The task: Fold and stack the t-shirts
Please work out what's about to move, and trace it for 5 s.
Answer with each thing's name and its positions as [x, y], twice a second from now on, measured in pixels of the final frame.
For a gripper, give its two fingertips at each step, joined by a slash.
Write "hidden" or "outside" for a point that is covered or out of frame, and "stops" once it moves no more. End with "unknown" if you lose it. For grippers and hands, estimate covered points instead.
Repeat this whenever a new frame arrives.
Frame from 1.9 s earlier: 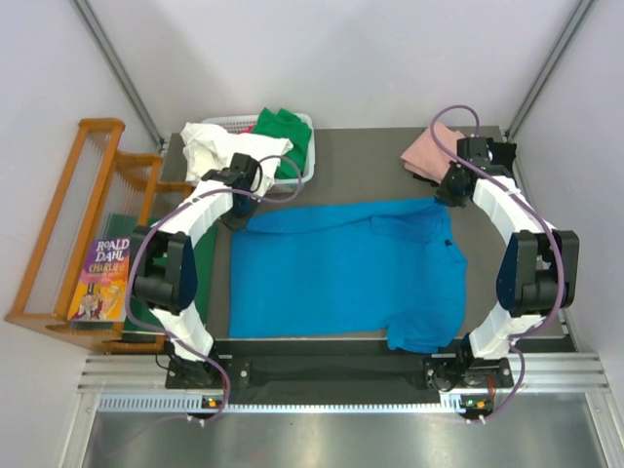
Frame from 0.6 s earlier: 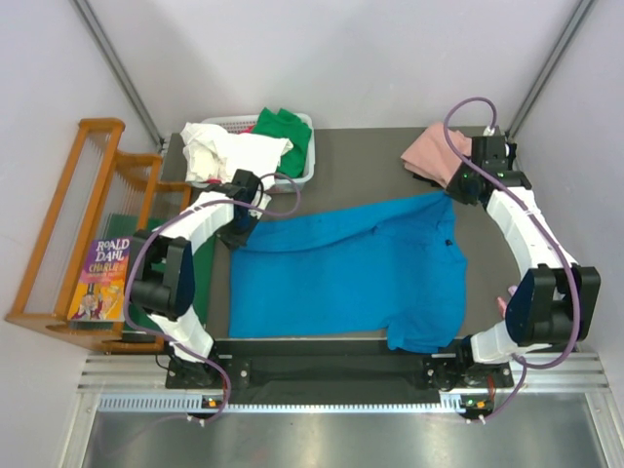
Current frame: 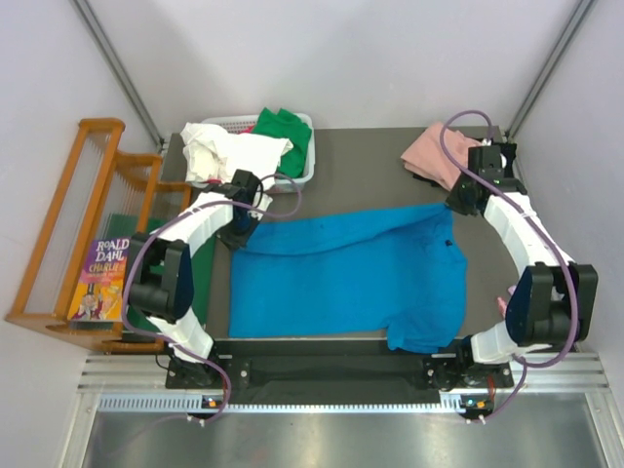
robot's left gripper: [235, 251]/[235, 251] [238, 261]/[238, 261] [239, 265]/[239, 265] [236, 262]/[245, 267] [238, 258]/[256, 270] [239, 264]/[253, 274] stops
robot's right gripper: [450, 207]/[450, 207] [436, 195]/[438, 196] [430, 207]/[447, 216] [427, 227]/[438, 233] [426, 229]/[436, 234] [424, 232]/[433, 236] [424, 236]/[433, 240] [426, 238]/[431, 241] [429, 239]/[429, 239] [431, 229]/[431, 229] [437, 242]/[437, 242]

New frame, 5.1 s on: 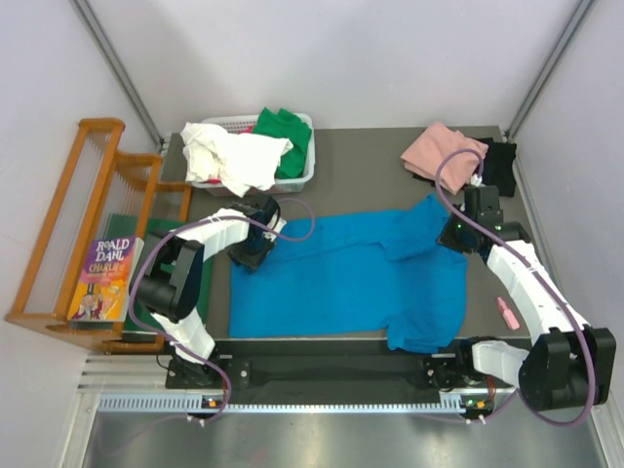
robot's left gripper: [239, 265]/[250, 272] [244, 268]/[244, 268] [244, 269]/[244, 269] [237, 266]/[237, 266] [234, 261]/[234, 261] [234, 251]/[234, 251] [233, 268]/[233, 268] [234, 263]/[234, 263] [235, 263]/[235, 263] [235, 260]/[236, 261] [218, 249]/[242, 265]
robot's right gripper: [439, 241]/[439, 241] [441, 240]/[441, 240] [442, 243]/[442, 243] [441, 256]/[441, 256] [442, 257]/[442, 257] [445, 242]/[445, 242] [443, 265]/[443, 265] [443, 254]/[443, 254] [420, 278]/[448, 292] [409, 194]/[431, 205] [402, 212]/[422, 222]

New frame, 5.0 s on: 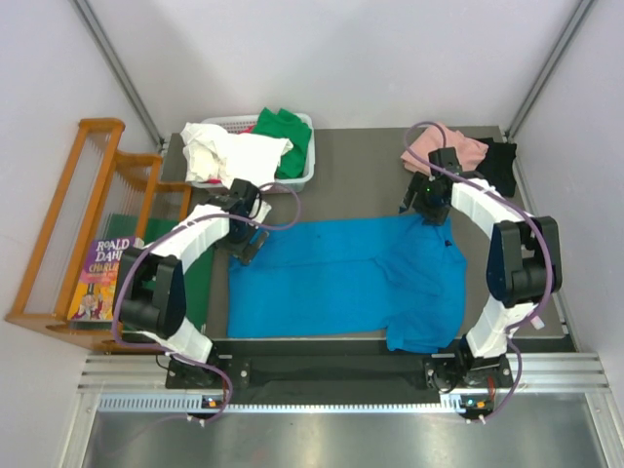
robot's left gripper: [218, 248]/[243, 264] [248, 238]/[269, 253] [250, 244]/[271, 256] [250, 245]/[271, 256] [249, 244]/[269, 256] [249, 244]/[269, 256] [248, 245]/[269, 256] [244, 234]/[264, 244] [241, 233]/[261, 243] [226, 214]/[253, 226] [225, 201]/[249, 211]
robot's right gripper: [402, 212]/[423, 222] [412, 212]/[432, 223] [425, 215]/[442, 228] [435, 211]/[451, 225] [408, 199]/[426, 215] [389, 213]/[404, 231] [393, 201]/[409, 217] [396, 200]/[411, 217] [398, 196]/[414, 211] [402, 202]/[421, 216] [392, 214]/[413, 225]

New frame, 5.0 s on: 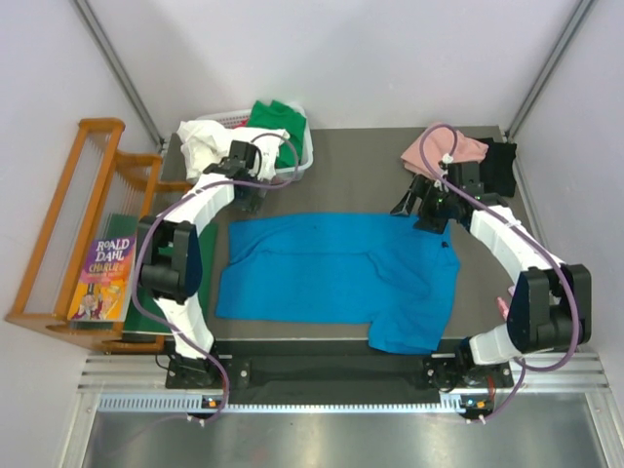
robot's left gripper: [225, 201]/[249, 211] [207, 191]/[231, 194] [207, 187]/[231, 190] [210, 222]/[236, 233] [222, 254]/[243, 271] [238, 231]/[258, 245] [238, 231]/[259, 244] [235, 236]/[256, 246] [229, 227]/[250, 234] [220, 209]/[245, 218] [213, 190]/[240, 201]
robot's right gripper: [392, 214]/[413, 225] [393, 212]/[415, 223] [393, 211]/[415, 222] [396, 227]/[418, 238] [392, 253]/[414, 264] [392, 216]/[413, 230] [395, 223]/[417, 236] [398, 229]/[422, 242] [405, 229]/[429, 244] [403, 233]/[429, 249] [435, 223]/[460, 243]

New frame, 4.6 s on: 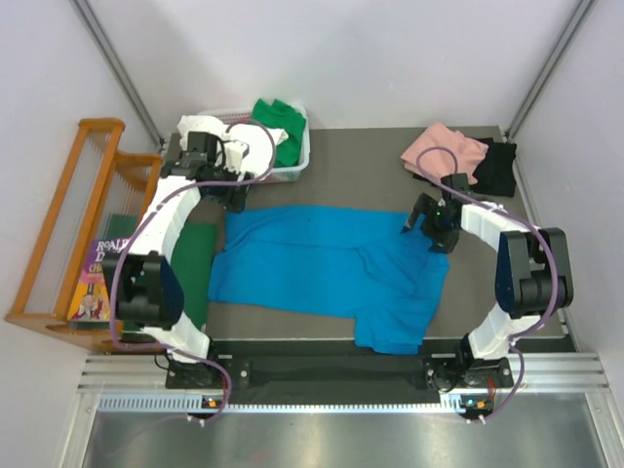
blue t-shirt: [335, 269] [335, 269] [336, 269] [336, 269] [337, 269] [345, 267] [353, 265] stops
robot's left gripper: [218, 199]/[243, 209] [213, 190]/[240, 201] [216, 200]/[242, 211] [219, 208]/[244, 219] [218, 208]/[244, 219] [216, 205]/[242, 217] [217, 205]/[243, 217] [222, 206]/[247, 218] [259, 235]/[281, 248] [264, 210]/[286, 221] [258, 231]/[278, 239]
robot's right gripper: [404, 233]/[430, 249] [434, 221]/[459, 242] [407, 230]/[435, 245] [383, 226]/[409, 241] [394, 227]/[420, 243] [414, 223]/[439, 241] [417, 211]/[443, 227] [408, 192]/[436, 205] [395, 214]/[425, 226] [390, 225]/[419, 236] [392, 226]/[420, 238]

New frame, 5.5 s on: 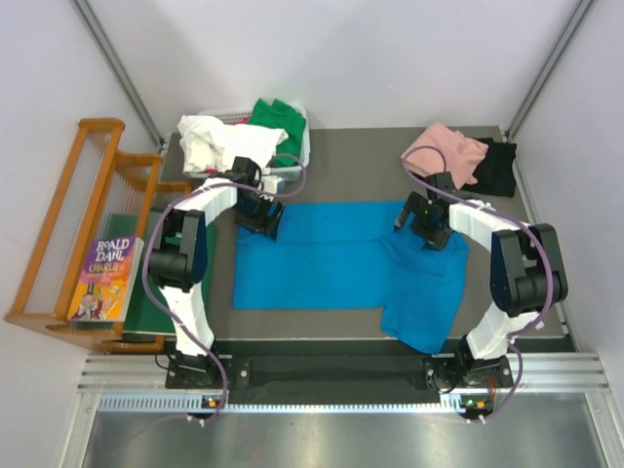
robot's left gripper: [255, 232]/[275, 240] [248, 234]/[269, 242] [238, 228]/[261, 238] [206, 221]/[237, 239] [199, 256]/[227, 273] [222, 266]/[246, 285] [236, 277]/[256, 301] [242, 281]/[257, 299] [233, 282]/[249, 298] [230, 294]/[244, 311] [235, 299]/[248, 314]
robot's right gripper: [397, 232]/[425, 247] [420, 242]/[448, 259] [421, 227]/[450, 243] [402, 235]/[433, 243] [402, 270]/[432, 278] [361, 293]/[395, 289] [364, 307]/[400, 307] [374, 319]/[409, 321] stops

